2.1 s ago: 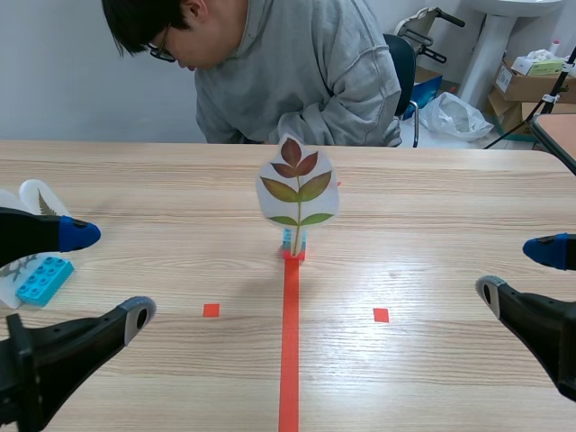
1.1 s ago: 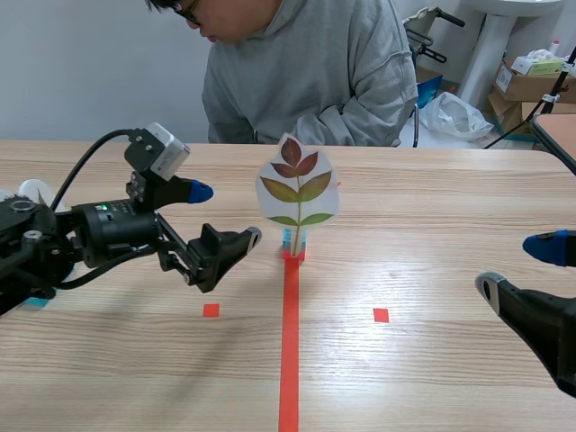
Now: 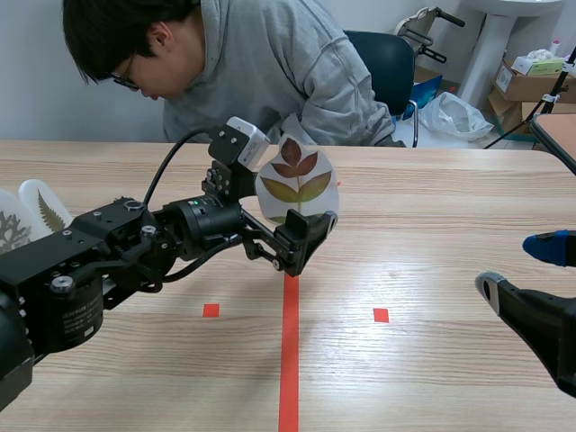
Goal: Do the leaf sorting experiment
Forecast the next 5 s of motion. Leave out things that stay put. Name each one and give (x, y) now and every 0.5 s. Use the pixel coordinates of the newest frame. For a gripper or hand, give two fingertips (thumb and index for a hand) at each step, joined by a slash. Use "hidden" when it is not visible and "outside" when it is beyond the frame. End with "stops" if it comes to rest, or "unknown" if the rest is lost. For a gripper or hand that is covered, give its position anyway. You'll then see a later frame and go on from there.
tall compound-leaf card on blue and red bricks: (297, 193) (294, 194) (291, 194) (262, 191) (194, 181) (127, 172) (85, 170) (76, 167) stops
robot's left gripper: (284, 189)/(334, 219) (299, 200)/(309, 206) (304, 202)/(304, 202) (271, 182)/(271, 182) (199, 160)/(199, 160) (133, 167)/(133, 167) (89, 162)/(89, 162) (81, 161)/(81, 161) (62, 163)/(100, 162) (56, 137)/(110, 139) (18, 95)/(83, 112)

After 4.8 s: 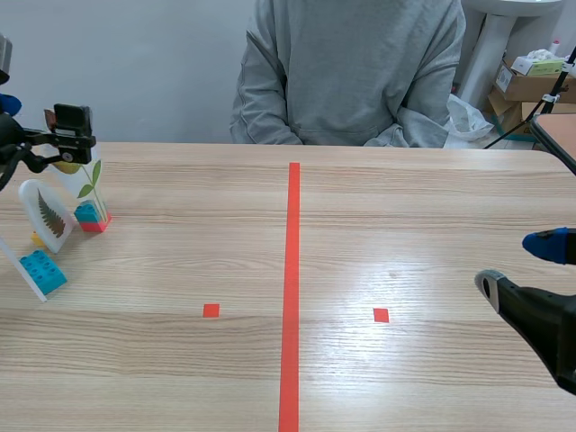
small ivy-leaf card with blue brick: hidden hidden hidden hidden hidden hidden hidden (304, 145) (290, 231) (289, 260) (289, 262)
human hand: outside outside outside outside outside outside outside (295, 125)/(301, 126) (281, 206)/(287, 211) (279, 236)/(286, 242) (276, 219)/(280, 226)
robot's left gripper: (26, 105)/(86, 113) (56, 93)/(122, 122) (104, 186)/(167, 222) (121, 258)/(180, 307) (120, 264)/(178, 317) stops

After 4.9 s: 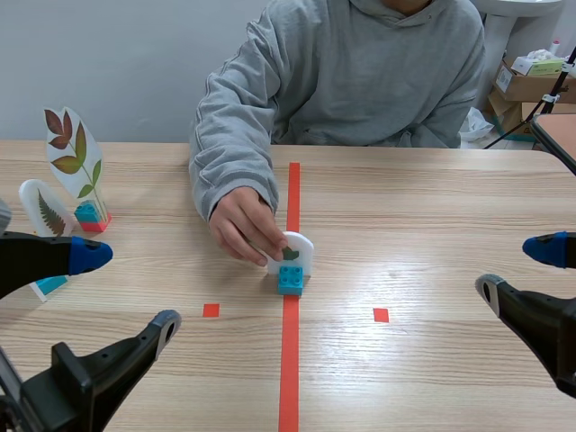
human hand: (279, 238)/(286, 245) (265, 146)/(254, 149) outside outside outside outside outside outside (306, 116)/(314, 131) (184, 43)/(168, 33) (141, 47)/(116, 35)
robot's right gripper: (482, 272)/(525, 241) (482, 272)/(525, 241) (482, 272)/(525, 241) (482, 272)/(525, 241) (482, 274)/(525, 243) (479, 230)/(521, 200) (409, 232)/(441, 201) (334, 241)/(359, 206) (291, 251)/(315, 217) (279, 260)/(305, 228) (284, 243)/(296, 229)

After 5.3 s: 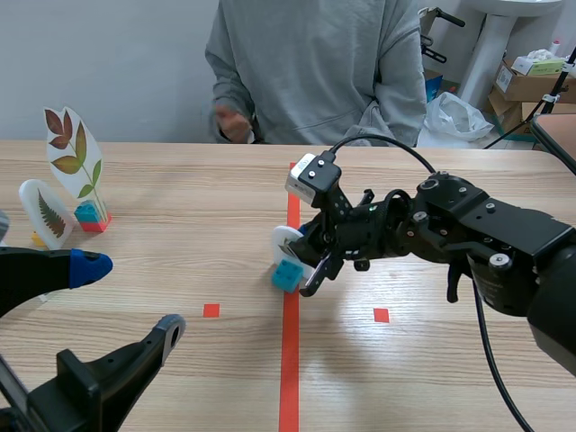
small ivy-leaf card with blue brick: (292, 257) (293, 253) (399, 223) (478, 218) (518, 252) (557, 286) (573, 300) stops
human hand: (239, 116)/(248, 129) (291, 139)/(295, 147) (294, 141)/(298, 149) stops
robot's right gripper: (288, 238)/(291, 234) (293, 231)/(295, 229) (389, 195)/(392, 194) (538, 197)/(542, 197) outside outside outside outside (562, 206)/outside (450, 215)/(495, 179) (397, 264)/(436, 223)

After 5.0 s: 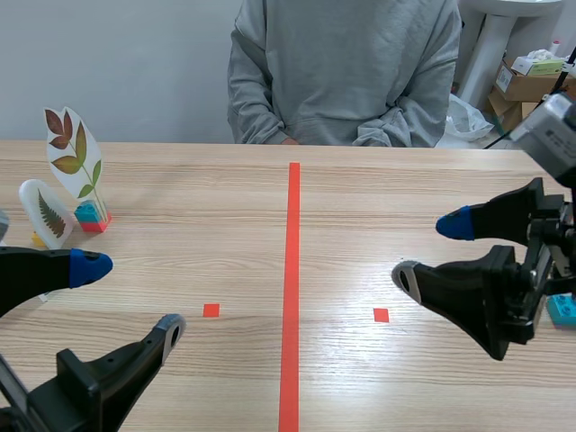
white ginkgo-leaf card: hidden hidden (319, 161) (312, 111) (298, 181) (294, 215) (293, 232) (293, 249) stops
human hand: (295, 142)/(299, 150) (291, 141)/(295, 149) (300, 143)/(302, 149) (296, 106)/(299, 110) (274, 171)/(280, 181) (265, 199)/(268, 210) (260, 210)/(258, 222) (256, 222)/(249, 233) outside outside outside
robot's left gripper: (122, 274)/(183, 322) (122, 274)/(183, 322) (123, 267)/(184, 302) stops
robot's right gripper: (397, 264)/(436, 223) (396, 268)/(434, 229) (412, 306)/(450, 266) (407, 302)/(446, 265) stops

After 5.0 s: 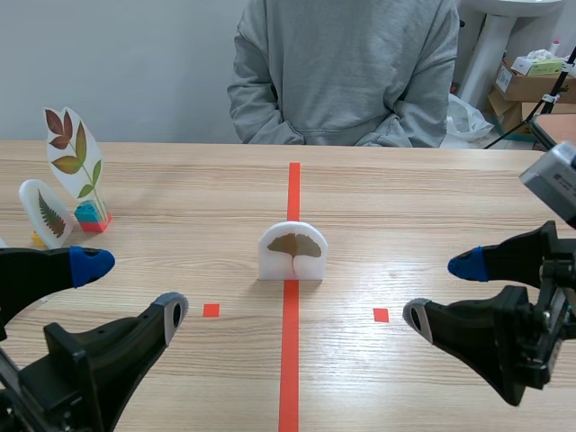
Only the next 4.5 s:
white ginkgo-leaf card: (292, 252) (292, 252) (292, 252) (292, 252) (292, 252) (292, 252) (292, 252) (292, 252) (292, 254) (322, 229)
robot's right gripper: (408, 299)/(447, 261) (449, 227)/(490, 209) (445, 189)/(485, 163) (370, 223)/(400, 186) (306, 240)/(333, 199) (272, 256)/(301, 216) (267, 258)/(299, 215) (275, 254)/(293, 231) (284, 244)/(287, 240) (317, 218)/(319, 216)

